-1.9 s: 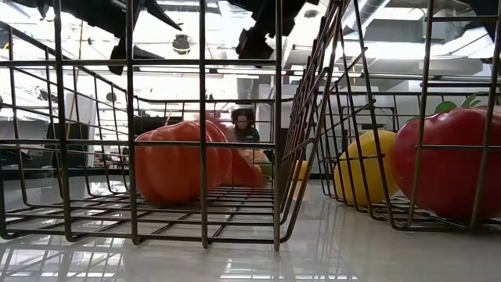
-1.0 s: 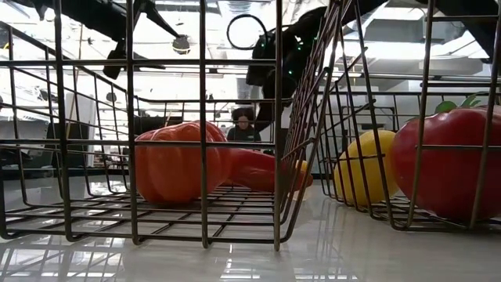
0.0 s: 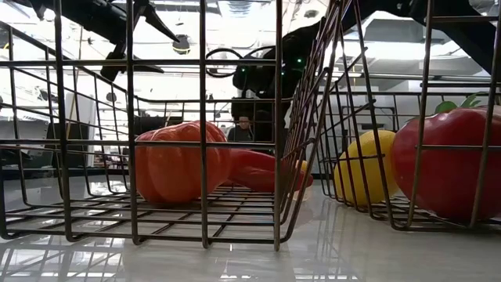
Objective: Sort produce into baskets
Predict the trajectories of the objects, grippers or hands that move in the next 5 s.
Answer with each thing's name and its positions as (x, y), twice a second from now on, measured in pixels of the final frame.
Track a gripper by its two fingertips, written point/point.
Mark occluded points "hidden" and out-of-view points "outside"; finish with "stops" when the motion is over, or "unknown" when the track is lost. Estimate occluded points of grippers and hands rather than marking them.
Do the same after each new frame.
orange ribbed pumpkin: (183, 163) (183, 163) (183, 163) (133, 159) (117, 158) stops
tan potato: hidden hidden (234, 120) (225, 149) (225, 162) stops
green fruit: hidden hidden hidden hidden hidden hidden hidden (252, 84) (299, 21) hidden hidden
robot's left gripper: (165, 70)/(179, 43) (163, 71)/(178, 44) (162, 71)/(178, 45) (162, 71)/(178, 45) (161, 74)/(177, 48) (161, 73)/(177, 48) (161, 73)/(177, 48) (161, 73)/(177, 48) (162, 73)/(177, 47) (163, 72)/(178, 46) (192, 80)/(207, 53)
robot's right gripper: (254, 165)/(253, 165) (243, 87)/(240, 99) (252, 35)/(236, 64) (252, 55)/(242, 82) (265, 145)/(262, 151) (271, 173)/(266, 174) (277, 177)/(274, 177) (241, 77)/(236, 94) outside/(272, 20) outside/(351, 28) (458, 26)/(422, 81)

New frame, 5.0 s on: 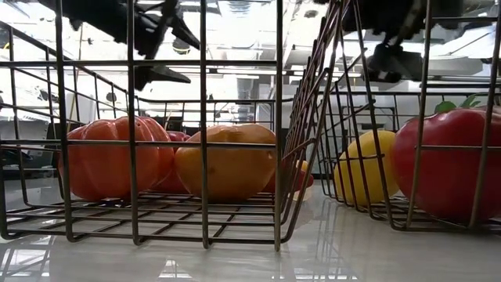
round orange fruit: hidden hidden hidden hidden hidden hidden (283, 78) (318, 29) (404, 96) hidden hidden
yellow lemon: (371, 168) (371, 168) (371, 168) (371, 168) (371, 168) (371, 168) (371, 168) (371, 168) (372, 168) (384, 173) (387, 175)
robot's left gripper: (192, 80)/(207, 53) (215, 99)/(237, 80) (212, 134)/(232, 126) (215, 146)/(227, 141) (211, 161)/(222, 160) (226, 147)/(236, 140) (281, 76)/(290, 52) (312, 25)/outside (312, 29)/outside (238, 110)/(261, 93) (211, 135)/(232, 127)
robot's right gripper: (458, 26)/(422, 81) (387, 19)/(376, 49) (331, 7)/(337, 36) (321, 13)/(332, 40) (321, 14)/(332, 40) (332, 18)/(342, 42) (359, 25)/(366, 43) outside/(381, 20) outside/(380, 20) outside/(378, 20) (364, 1)/(369, 24)

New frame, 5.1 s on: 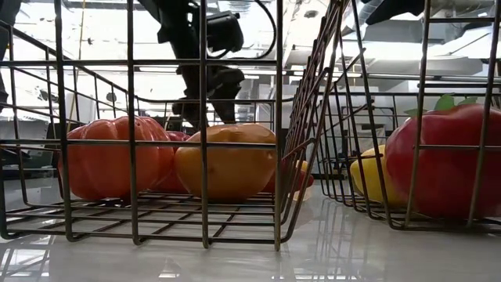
dark purple fruit: hidden hidden hidden hidden hidden (323, 3) (327, 1) (336, 33) hidden hidden hidden
robot's left gripper: (211, 140)/(232, 132) (199, 158)/(219, 155) (196, 160)/(215, 156) (199, 158)/(213, 155) (275, 91)/(289, 71) (321, 4)/outside (322, 1)/outside (321, 7)/outside (263, 93)/(276, 65) (234, 143)/(232, 140) (241, 165)/(230, 167)
robot's right gripper: (362, 2)/(367, 25) outside/(362, 18) outside/(365, 13) outside/(363, 15) outside/(363, 15) outside/(364, 14) outside/(364, 14) outside/(357, 12) outside/(349, 15) outside/(337, 22) (315, 8)/(327, 33)

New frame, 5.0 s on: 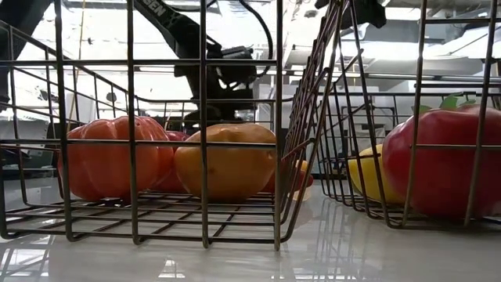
slender dark red vegetable: hidden hidden hidden hidden (290, 50) (274, 39) (213, 89) hidden hidden hidden hidden
robot's left gripper: (241, 165)/(230, 167) (236, 176)/(228, 178) (227, 177)/(226, 178) (230, 141)/(230, 141) (295, 49)/(295, 49) (274, 17)/(274, 17) (178, 83)/(188, 62) outside (142, 8)/outside (139, 5)/(139, 1) outside
robot's right gripper: (315, 8)/(327, 33) (313, 9)/(325, 34) (314, 8)/(326, 33) outside/(336, 20) outside/(338, 13) outside/(339, 4) outside outside outside/(338, 3) stops

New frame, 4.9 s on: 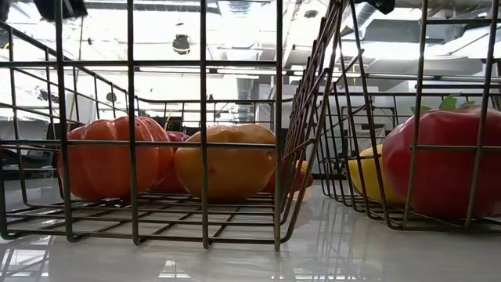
robot's left gripper: outside outside outside (250, 35)/(250, 35) (242, 123)/(249, 114) (236, 145)/(241, 137) (226, 152)/(224, 144) (227, 151)/(218, 148) (230, 148)/(218, 153) (226, 152)/(214, 154) (226, 156)/(213, 160)

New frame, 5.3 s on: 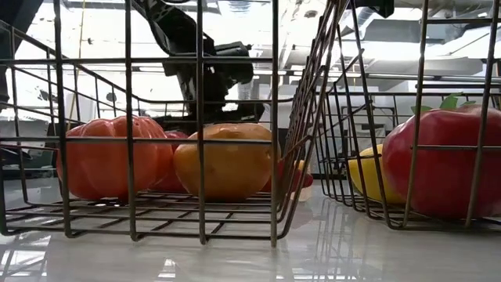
orange ribbed pumpkin: (115, 158) (134, 159) (135, 159) (119, 159) stops
tan potato: (226, 161) (237, 160) (231, 161) (213, 163) (213, 163) (213, 163) (215, 163) (219, 163) (224, 162) stops
orange carrot: hidden hidden hidden hidden hidden hidden (258, 104) (247, 120) (235, 136) (225, 148) (223, 150)
robot's left gripper: (229, 170)/(216, 173) (228, 166)/(219, 169) (239, 142)/(232, 144) (238, 150)/(227, 153) (236, 173)/(220, 176) (233, 166)/(229, 166) (266, 56)/(261, 47) (203, 57)/(195, 39) (217, 70)/(210, 48) (209, 80)/(207, 72) (215, 66)/(217, 59)
robot's right gripper: outside/(335, 11) outside/(333, 14) outside/(333, 14) outside/(332, 12) outside/(332, 12) outside/(332, 11) outside outside (322, 7)/(330, 35) (289, 73)/(302, 90) (281, 120)/(298, 131)

